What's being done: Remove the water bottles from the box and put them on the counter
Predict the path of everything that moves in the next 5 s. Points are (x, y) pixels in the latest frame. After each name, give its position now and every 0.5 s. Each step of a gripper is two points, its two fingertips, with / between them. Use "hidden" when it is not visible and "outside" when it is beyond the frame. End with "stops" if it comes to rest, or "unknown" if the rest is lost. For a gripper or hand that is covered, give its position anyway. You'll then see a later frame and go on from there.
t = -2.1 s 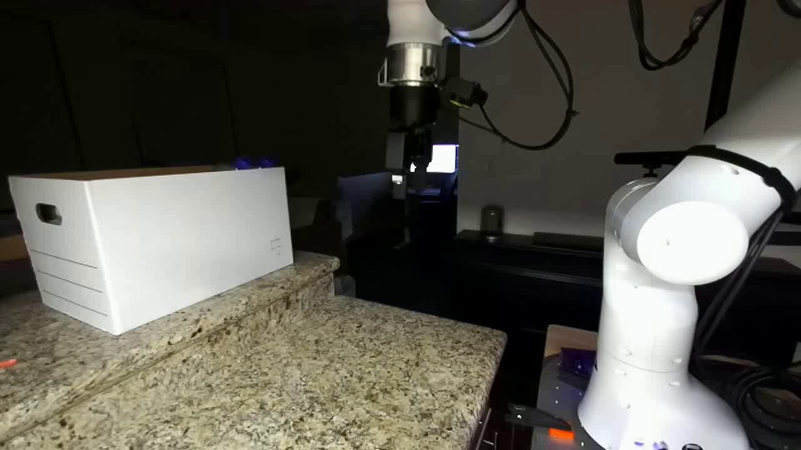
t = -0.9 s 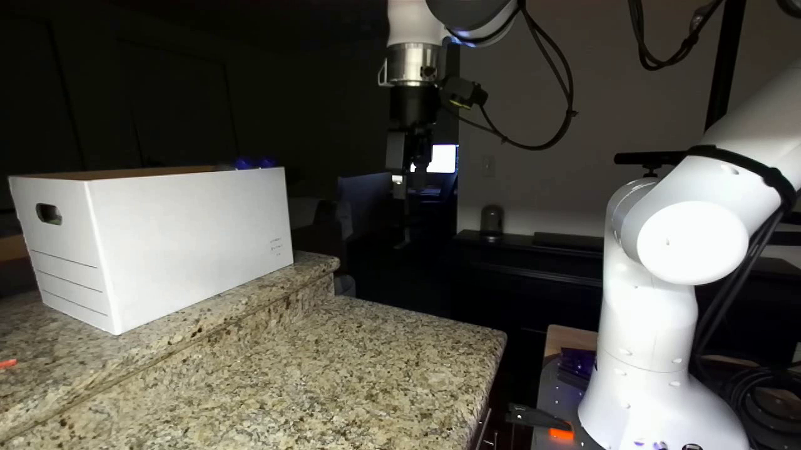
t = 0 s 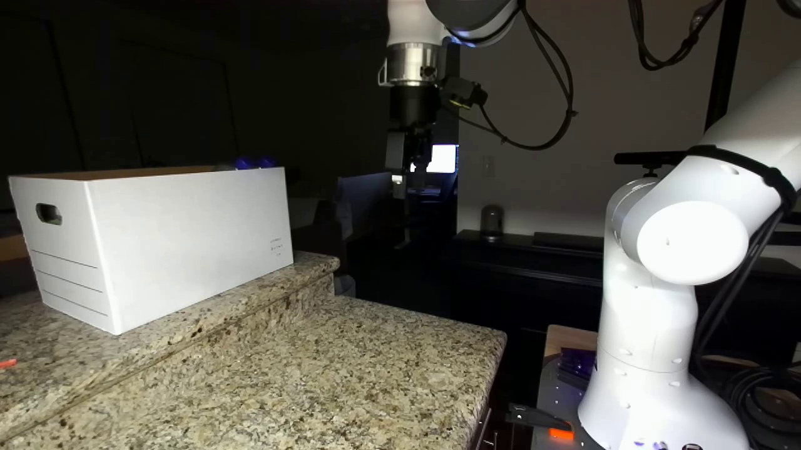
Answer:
black two-finger gripper: (399, 199)/(418, 190) (367, 182)/(391, 177) (320, 138)/(347, 135) (271, 87)/(301, 88) (252, 93)/(283, 96) (253, 104)/(283, 106) (257, 125)/(287, 126) (261, 146)/(290, 145) (266, 163)/(293, 159) (259, 166)/(285, 162) (247, 160)/(274, 158)

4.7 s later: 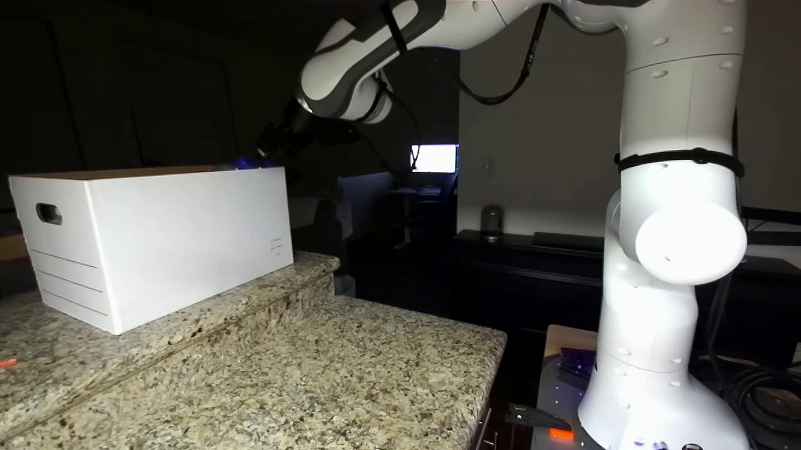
black two-finger gripper: (253, 164)/(279, 161) (242, 156)/(269, 155) (236, 160)/(265, 159) (234, 164)/(265, 164) (235, 160)/(268, 163) (243, 166)/(275, 167) (240, 163)/(267, 164) stops

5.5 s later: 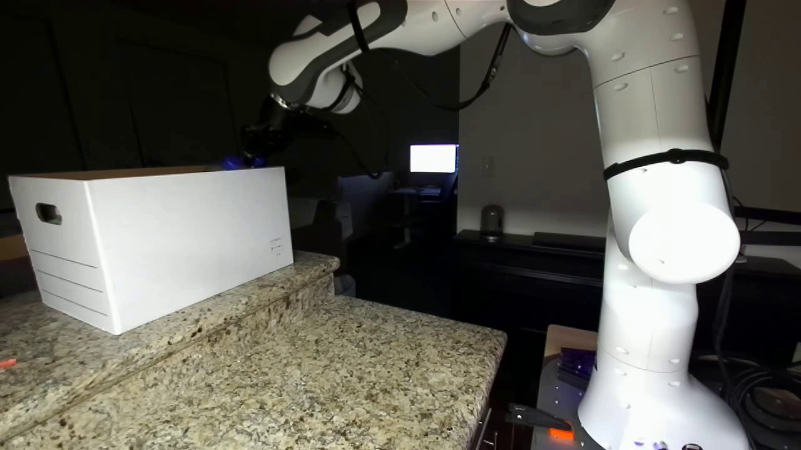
clear water bottle with blue cap: (258, 200) (257, 198) (251, 183) (242, 154) (230, 127) (230, 114) (246, 115) (242, 126) (236, 179) (232, 256) (251, 274)
black two-finger gripper: (247, 165)/(262, 165) (246, 163)/(261, 163) (242, 149)/(259, 149) (238, 119)/(255, 119) (228, 93)/(245, 94) (225, 79)/(243, 78) (234, 77)/(252, 74) (227, 80)/(246, 77) (217, 128)/(240, 121) (210, 204)/(237, 190) (231, 225)/(258, 211)

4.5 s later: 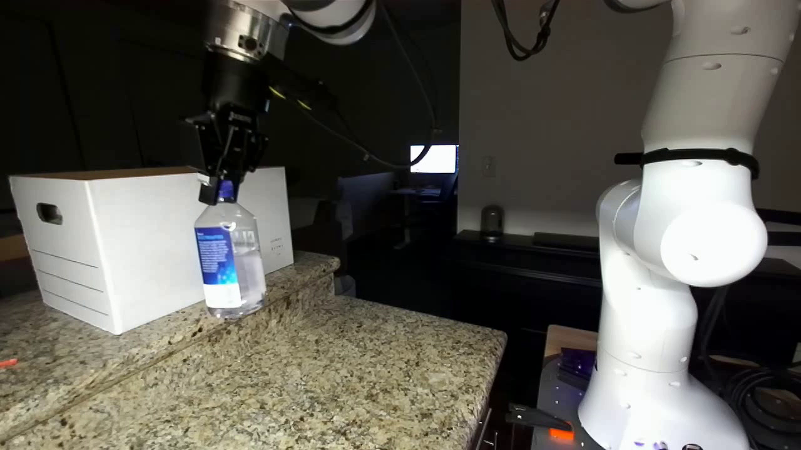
clear water bottle with blue cap: (230, 255) (250, 273) (270, 292) (286, 303) (288, 307) (282, 318) (278, 329) (277, 343) (265, 380) (252, 403) (246, 408)
black two-finger gripper: (209, 202)/(235, 189) (230, 224)/(257, 210) (251, 246)/(278, 231) (268, 260)/(295, 245) (270, 262)/(298, 246) (263, 268)/(294, 253) (259, 273)/(292, 259) (259, 291)/(290, 275) (244, 334)/(274, 316) (227, 361)/(256, 341) (209, 365)/(247, 337)

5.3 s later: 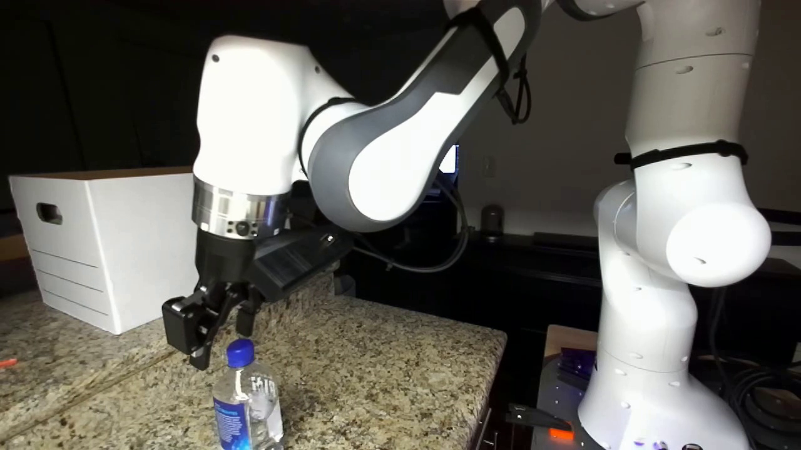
black two-finger gripper: (199, 365)/(245, 331) (185, 280)/(251, 254) (172, 195)/(257, 176) (169, 161)/(258, 144) (188, 152)/(265, 137) (218, 142)/(276, 132) (229, 149)/(277, 143) (228, 154)/(274, 148) (228, 159)/(270, 154) (221, 161)/(258, 159) (216, 167)/(250, 165)

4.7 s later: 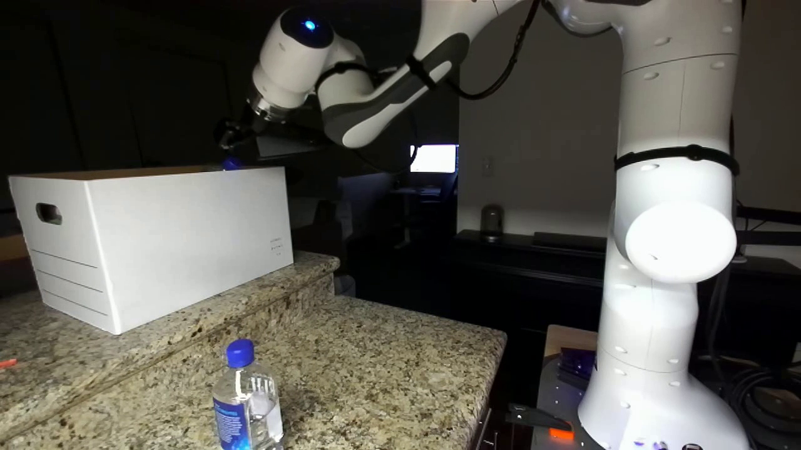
clear water bottle with blue cap: (234, 204) (234, 204) (227, 198) (220, 192) (208, 174) (208, 159) (216, 143) (224, 126) (235, 117) (261, 154) (286, 192)
black two-finger gripper: (217, 159)/(253, 157) (215, 170)/(248, 169) (220, 167)/(245, 167) (225, 163)/(242, 163) (222, 150)/(238, 150) (219, 130)/(237, 130) (223, 110)/(241, 110) (228, 91)/(246, 90) (234, 78)/(253, 77) (255, 114)/(275, 111) (276, 150)/(297, 145)

